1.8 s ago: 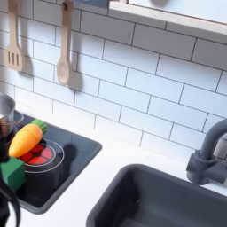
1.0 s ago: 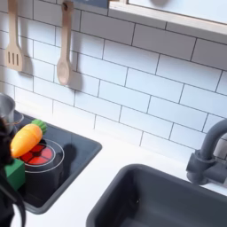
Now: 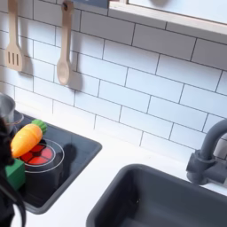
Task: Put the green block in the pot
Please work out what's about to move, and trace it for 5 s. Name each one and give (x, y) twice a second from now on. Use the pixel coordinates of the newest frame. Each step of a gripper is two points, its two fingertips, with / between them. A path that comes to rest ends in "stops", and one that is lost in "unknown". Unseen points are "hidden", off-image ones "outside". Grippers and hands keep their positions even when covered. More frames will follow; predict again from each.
gripper: outside outside outside (13, 217)/outside (38, 186)/(82, 198) (60, 171)/(102, 180) (59, 157)/(99, 164) (34, 143)/(73, 147) (19, 136)/(57, 139) (2, 130)/(39, 132) outside/(33, 126)

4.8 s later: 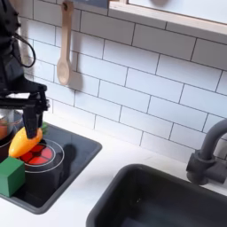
gripper: outside/(32, 127) outside/(33, 129) outside/(26, 142) outside/(24, 148) outside/(18, 147) outside/(12, 149) outside/(12, 165) outside/(14, 169) outside/(13, 171) outside/(16, 175) outside/(16, 175)

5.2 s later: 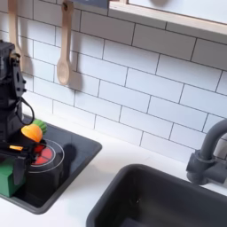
green block: (10, 176) (10, 176) (10, 176) (10, 175) (10, 173) (13, 166) (17, 156) (20, 148) (22, 149) (22, 146) (21, 137)
gripper: outside/(17, 175) outside/(17, 175) outside/(14, 174) outside/(8, 174) outside/(10, 173) outside/(15, 164) (5, 145)/(21, 147) (6, 141)/(22, 143) (9, 143)/(25, 145) (9, 143)/(25, 145) (11, 136)/(27, 138)

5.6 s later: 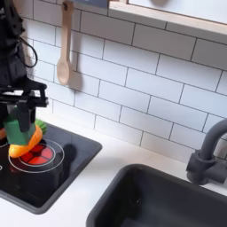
green block: (19, 127) (11, 119) (7, 115) hidden hidden hidden hidden hidden hidden hidden hidden
gripper: (5, 119)/(22, 121) outside/(12, 112) outside/(1, 108) outside outside outside outside outside outside outside outside

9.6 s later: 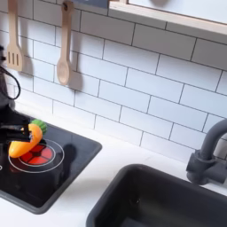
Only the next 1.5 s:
gripper: outside (6, 166)/(6, 166) (4, 172)/(14, 173) outside/(27, 176)

